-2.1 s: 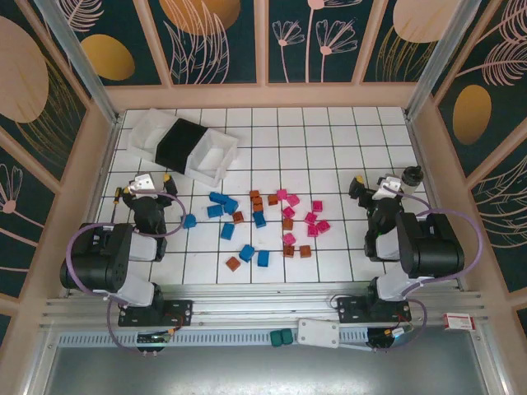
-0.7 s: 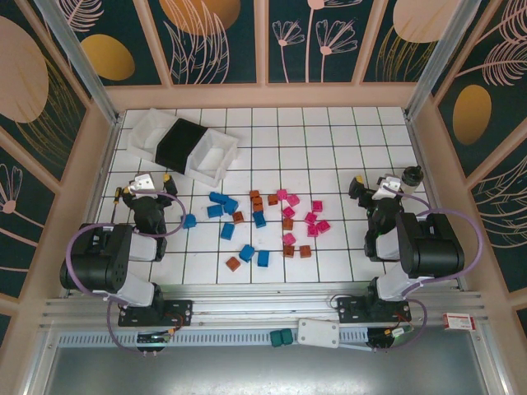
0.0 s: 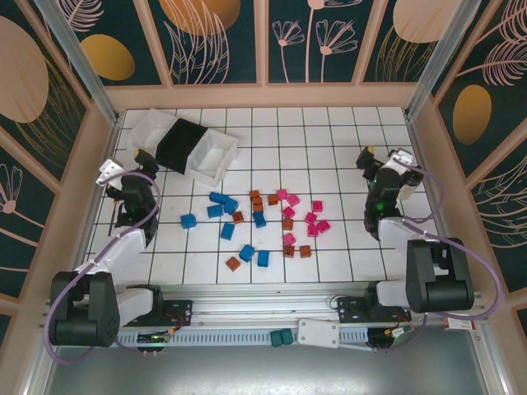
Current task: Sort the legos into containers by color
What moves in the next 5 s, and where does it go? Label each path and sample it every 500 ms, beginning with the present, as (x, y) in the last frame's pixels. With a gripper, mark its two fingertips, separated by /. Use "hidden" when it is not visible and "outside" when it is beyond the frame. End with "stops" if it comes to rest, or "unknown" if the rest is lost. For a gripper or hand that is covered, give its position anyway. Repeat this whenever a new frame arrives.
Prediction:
white and black three-bin container: (182, 146) (182, 146) (182, 146) (184, 147) (200, 148) (242, 152) (251, 157) stops
robot's left gripper: (116, 176)/(136, 154) (146, 152)/(164, 138) (176, 145)/(196, 139) (187, 147)/(202, 145) (215, 143)/(219, 142) (258, 150)/(262, 149) (265, 154)/(270, 153) (261, 164)/(279, 161) (231, 174)/(258, 170) (206, 181)/(233, 175) (187, 196)/(215, 186)
robot's right gripper: (373, 149)/(400, 163) (338, 151)/(357, 165) (321, 157)/(340, 168) (322, 159)/(342, 171) (332, 162)/(351, 174) (342, 165)/(361, 178) (342, 169)/(361, 182) (329, 177)/(349, 188) (313, 200)/(332, 206) (311, 204)/(320, 205) (291, 156)/(298, 156)

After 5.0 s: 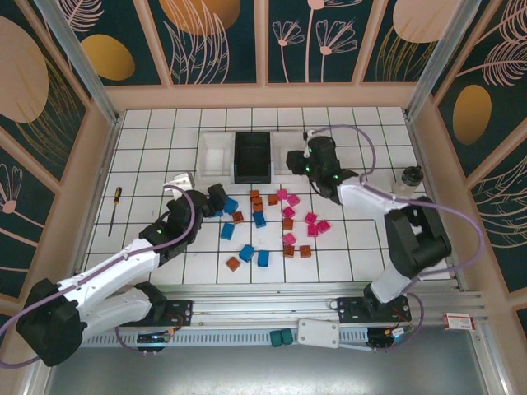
robot's left gripper: (187, 196)/(215, 186) (181, 203)/(209, 194) (175, 218)/(198, 207) (184, 224)/(198, 218) (193, 201)/(201, 197) (214, 148)/(221, 145) (206, 142)/(229, 133) (213, 161)/(239, 154) (201, 197)/(226, 190) (198, 201)/(224, 194) (197, 201)/(223, 194)
robot's right gripper: (291, 156)/(299, 157) (278, 142)/(294, 145) (284, 143)/(302, 145) (289, 150)/(306, 152) (293, 159)/(311, 162) (299, 170)/(316, 173) (303, 178)/(321, 181) (308, 199)/(325, 202) (299, 205)/(317, 206) (293, 197)/(310, 197) (305, 198)/(325, 200)

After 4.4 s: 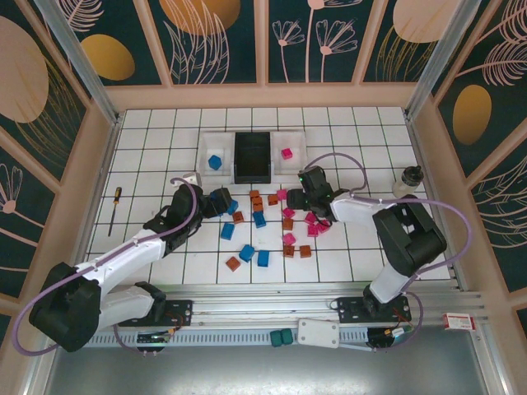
robot's left gripper: (199, 200)/(224, 193) (197, 201)/(223, 194) (197, 203)/(222, 196) (196, 203)/(221, 196) (193, 203)/(219, 195) (201, 211)/(226, 207) (224, 251)/(244, 256) (221, 260)/(238, 265) (226, 259)/(233, 261) (234, 186)/(242, 186) (244, 155)/(259, 154)
robot's right gripper: (293, 198)/(310, 198) (309, 199)/(326, 201) (303, 202)/(319, 202) (300, 187)/(310, 187) (286, 148)/(295, 149) (281, 144)/(299, 146) (289, 166)/(308, 168) (291, 165)/(309, 167) (292, 164)/(310, 166) (296, 172)/(315, 175) (302, 181)/(320, 183)

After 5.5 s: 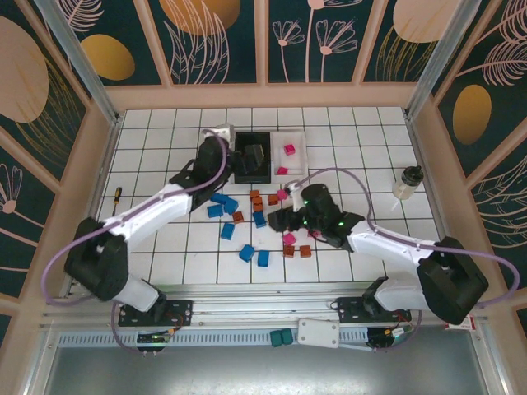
blue lego brick: (246, 253) hidden hidden hidden hidden hidden (209, 154) (209, 154) (209, 154) hidden hidden
robot's left gripper: (229, 152)/(256, 149) (188, 193)/(216, 187) (182, 197)/(210, 190) (180, 200)/(209, 192) (176, 206)/(204, 197) (182, 211)/(209, 203) (222, 221)/(250, 224) (253, 247)/(273, 255) (256, 251)/(265, 254) (227, 194)/(236, 195) (212, 146)/(220, 144)
robot's right gripper: (270, 216)/(286, 209) (240, 250)/(254, 234) (238, 258)/(251, 242) (237, 249)/(244, 240) (212, 158)/(221, 153) (204, 140)/(219, 136) (238, 154)/(255, 152) (286, 168)/(303, 169) (291, 166)/(309, 167) (292, 170)/(309, 171) (295, 173)/(312, 174)

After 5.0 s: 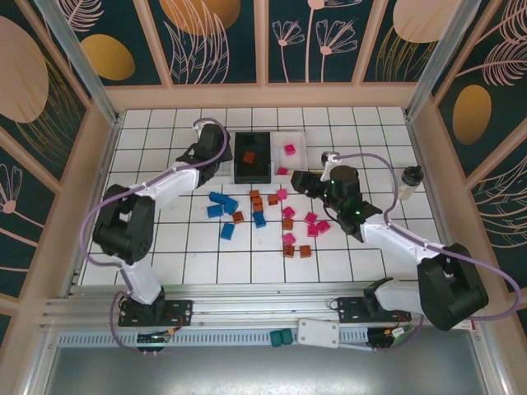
pink lego brick: (288, 212) (288, 212) (288, 212) hidden hidden hidden (282, 156) hidden (280, 154) stops
robot's left gripper: (212, 146)/(220, 144) (209, 144)/(224, 140) (204, 146)/(230, 138) (201, 201)/(225, 194) (200, 204)/(224, 197) (199, 206)/(222, 198) (202, 214)/(225, 209) (218, 229)/(235, 230) (223, 227)/(230, 227) (209, 163)/(217, 162) (213, 147)/(220, 145)
robot's right gripper: (295, 173)/(312, 174) (296, 180)/(313, 181) (290, 193)/(308, 194) (278, 208)/(294, 204) (282, 211)/(290, 209) (276, 161)/(284, 160) (274, 145)/(292, 145) (279, 151)/(297, 152) (282, 152)/(301, 153) (286, 166)/(304, 167) (287, 180)/(306, 180)

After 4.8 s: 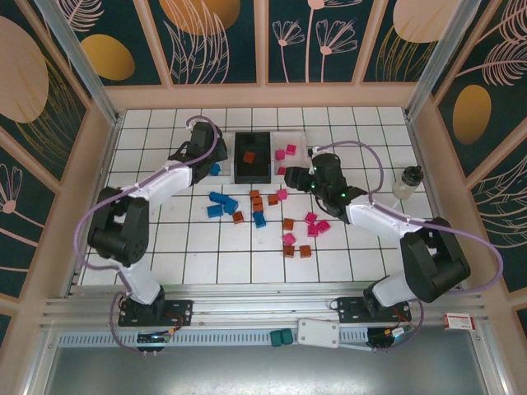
blue lego brick: (259, 219) (259, 219) hidden hidden hidden hidden (222, 162) stops
robot's left gripper: (211, 147)/(218, 145) (212, 148)/(227, 143) (204, 146)/(230, 138) (189, 188)/(214, 180) (178, 207)/(203, 197) (178, 216)/(202, 205) (182, 217)/(206, 207) (191, 218)/(215, 208) (194, 217)/(217, 208) stops
robot's right gripper: (289, 172)/(308, 173) (273, 197)/(292, 195) (253, 213)/(270, 208) (253, 219)/(263, 215) (234, 201)/(241, 197) (210, 152)/(218, 150) (214, 157)/(230, 153) (264, 222)/(281, 216) (277, 240)/(294, 233) (281, 240)/(290, 237) (277, 192)/(285, 190)

